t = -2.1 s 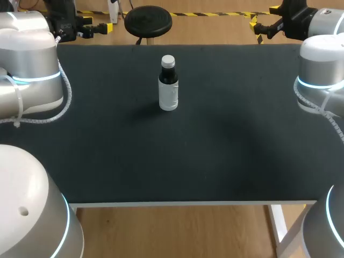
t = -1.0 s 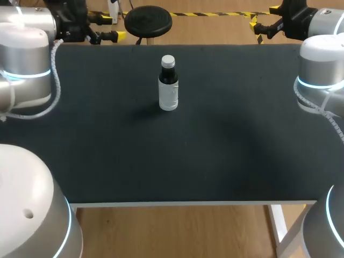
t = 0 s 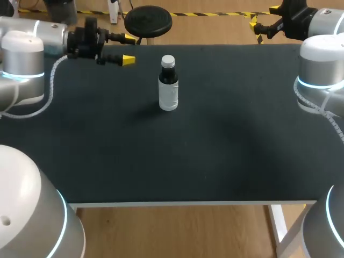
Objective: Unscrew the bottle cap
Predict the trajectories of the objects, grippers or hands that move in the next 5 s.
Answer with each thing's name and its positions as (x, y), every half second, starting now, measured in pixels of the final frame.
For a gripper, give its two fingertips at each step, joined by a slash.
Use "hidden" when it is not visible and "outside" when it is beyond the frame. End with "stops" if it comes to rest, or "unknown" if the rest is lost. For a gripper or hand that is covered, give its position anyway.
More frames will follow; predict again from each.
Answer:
robot's left gripper: (135, 41)/(134, 57) (146, 48)/(145, 64) (156, 57)/(154, 72) (164, 60)/(162, 76) (172, 62)/(169, 78) (176, 63)/(173, 78) (175, 66)/(173, 73) stops

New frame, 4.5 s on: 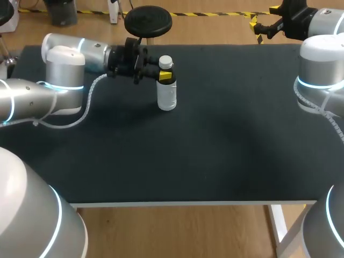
robot's right gripper: (250, 24)/(268, 10) (250, 24)/(268, 10) (250, 24)/(268, 10) (242, 25)/(255, 9) (234, 34)/(239, 17) (223, 44)/(221, 28) (206, 52)/(204, 35) (188, 58)/(188, 41) (186, 59)/(186, 42) (178, 63)/(177, 47) (170, 67)/(169, 51)

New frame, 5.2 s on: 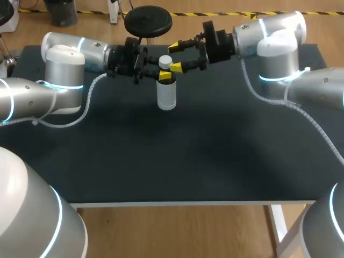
robot's right gripper: (168, 68)/(167, 52) (164, 70)/(162, 54) (160, 70)/(158, 54) (160, 69)/(158, 54) (159, 66)/(158, 58) (160, 66)/(158, 58) (161, 67)/(156, 59) (162, 66)/(155, 60) (163, 69)/(155, 63) (172, 70)/(154, 57) (167, 66)/(152, 53)

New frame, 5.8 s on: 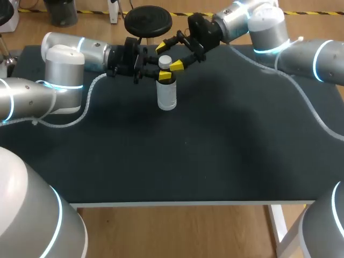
robot's right gripper: (168, 69)/(156, 54) (163, 70)/(156, 53) (159, 70)/(158, 53) (157, 70)/(160, 53) (157, 67)/(160, 57) (157, 66)/(158, 58) (159, 66)/(157, 58) (161, 67)/(156, 59) (163, 69)/(157, 62) (164, 68)/(156, 62) (163, 70)/(154, 63)

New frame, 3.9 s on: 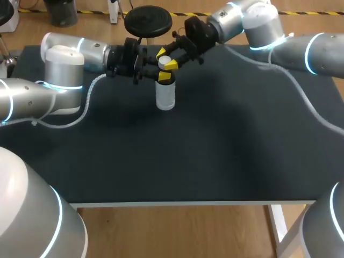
robot's right gripper: (163, 68)/(157, 61) (164, 68)/(156, 61) (163, 69)/(154, 63) (168, 71)/(150, 59) (175, 68)/(156, 55) (172, 62)/(159, 49) (173, 66)/(160, 52) (168, 68)/(159, 52) (163, 69)/(159, 52) (160, 69)/(161, 51) (157, 69)/(162, 52)

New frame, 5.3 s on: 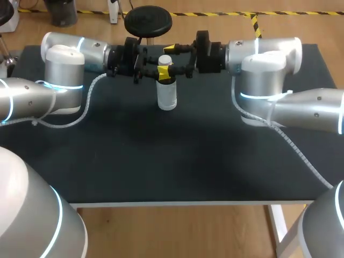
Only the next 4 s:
white bottle cap: (165, 61) (165, 62) (165, 62) (165, 61) (165, 60) (172, 53) (195, 58) (214, 77) (221, 89)
robot's right gripper: (157, 69)/(162, 52) (157, 65)/(160, 55) (157, 64)/(160, 57) (159, 64)/(159, 57) (160, 64)/(157, 56) (167, 56)/(162, 49) (192, 64)/(188, 57) (211, 83)/(207, 76) (218, 93)/(214, 88)

